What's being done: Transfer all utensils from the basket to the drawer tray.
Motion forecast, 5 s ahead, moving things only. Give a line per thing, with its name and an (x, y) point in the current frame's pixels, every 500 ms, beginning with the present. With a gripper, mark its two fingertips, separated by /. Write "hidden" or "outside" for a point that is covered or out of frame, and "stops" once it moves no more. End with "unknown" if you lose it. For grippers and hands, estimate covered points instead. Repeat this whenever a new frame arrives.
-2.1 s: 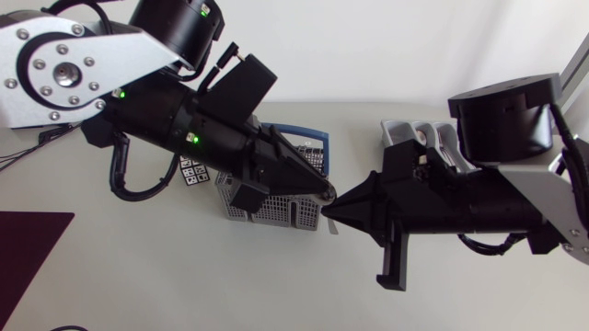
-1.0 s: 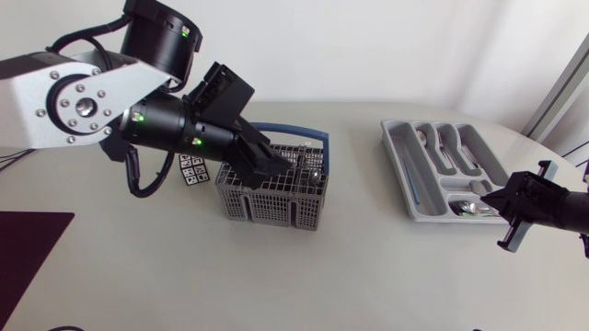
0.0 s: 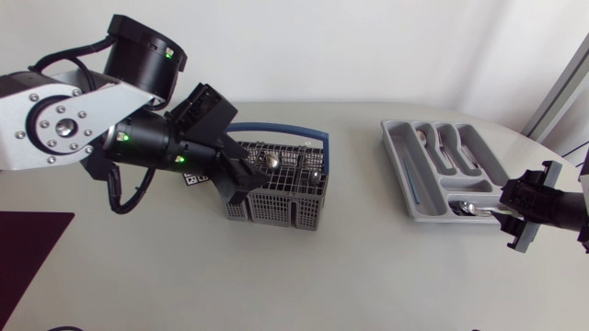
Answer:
small metal spoon: (314, 187) (314, 187) (314, 187) (314, 187) (313, 186) (326, 171) (348, 146) (378, 141) (417, 167) (457, 192) (482, 209)
robot's left gripper: (248, 153)/(271, 180) (231, 165)/(253, 191) (230, 162)/(251, 187) (232, 165)/(253, 189) (234, 167)/(254, 191) (237, 169)/(257, 193) (240, 170)/(260, 195) (243, 172)/(262, 197) (248, 172)/(268, 198) (250, 170)/(271, 194) (253, 151)/(277, 170)
robot's right gripper: (490, 216)/(501, 192) (389, 193)/(408, 173) (319, 187)/(339, 178) (311, 177)/(325, 173) (310, 177)/(311, 176) (309, 172)/(309, 172) (334, 125)/(334, 125) (427, 142)/(427, 142) (505, 193)/(505, 193) (490, 205)/(497, 203) (475, 199)/(511, 192)

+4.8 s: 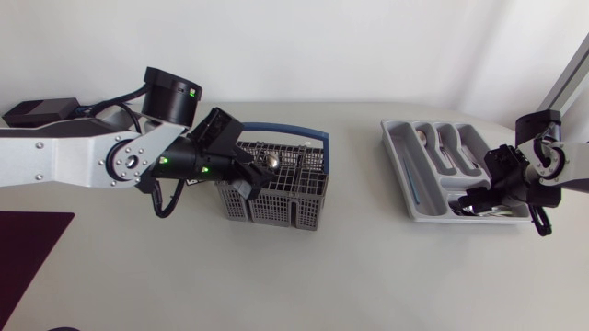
small metal spoon: (275, 173) (275, 173) (275, 173) (275, 173) (276, 172) (276, 166) (270, 142) (269, 128) (285, 151) (311, 182) (326, 205)
robot's left gripper: (254, 157)/(277, 178) (255, 155)/(279, 171) (254, 147)/(280, 158) (259, 155)/(284, 164) (266, 158)/(291, 166) (269, 155)/(293, 163) (263, 139)/(285, 146) (258, 94)/(259, 94) (294, 160)/(295, 161) (327, 194)/(328, 196) (332, 200)/(333, 202)
robot's right gripper: (475, 207)/(501, 201) (478, 190)/(520, 183) (484, 189)/(529, 181) (485, 189)/(530, 182) (484, 193)/(530, 185) (483, 191)/(528, 182) (481, 186)/(527, 176) (451, 173)/(495, 154) (371, 200)/(397, 162) (329, 246)/(336, 202) (322, 238)/(325, 211)

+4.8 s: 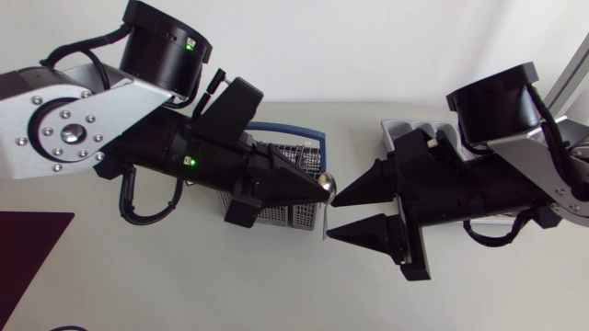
small metal spoon: (326, 201) (326, 209) (326, 217) (378, 203) (469, 202) (485, 206) stops
robot's left gripper: (330, 198)/(331, 199) (332, 202)/(333, 204) (332, 204)/(333, 206) (299, 130)/(300, 131) (230, 123)/(260, 146) (213, 132)/(243, 156) (183, 138)/(213, 159) (185, 173)/(210, 189) (198, 175)/(222, 193) (198, 173)/(222, 193) (178, 150)/(205, 168)
robot's right gripper: (325, 238)/(330, 206) (316, 233)/(318, 220) (315, 230)/(315, 229) (367, 214)/(367, 214) (477, 194)/(477, 194) (496, 208)/(496, 207) (502, 206)/(526, 180) (388, 190)/(413, 162) (328, 194)/(351, 168) (320, 191)/(342, 165) (326, 197)/(348, 172)

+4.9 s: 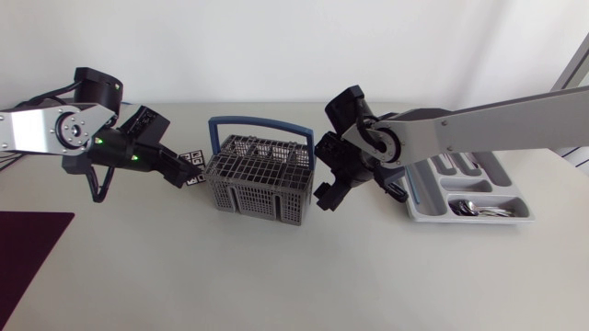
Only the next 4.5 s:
gray cutlery basket with blue handle: (260, 174) (273, 171) (283, 169) (284, 169) (283, 169) (275, 170) stops
robot's left gripper: (177, 154)/(202, 172) (191, 158)/(216, 175) (212, 163)/(236, 185) (203, 163)/(227, 184) (220, 175)/(227, 180) (225, 179)/(227, 180) (223, 179)/(224, 180) (209, 176)/(219, 183) (142, 137)/(174, 154) (106, 139)/(148, 158)
robot's right gripper: (326, 197)/(348, 172) (326, 197)/(348, 172) (332, 192)/(355, 167) (350, 183)/(375, 160) (347, 170)/(351, 167) (329, 177)/(329, 177) (328, 182)/(328, 182) (341, 189)/(351, 180) (403, 168)/(441, 147) (446, 168)/(500, 147)

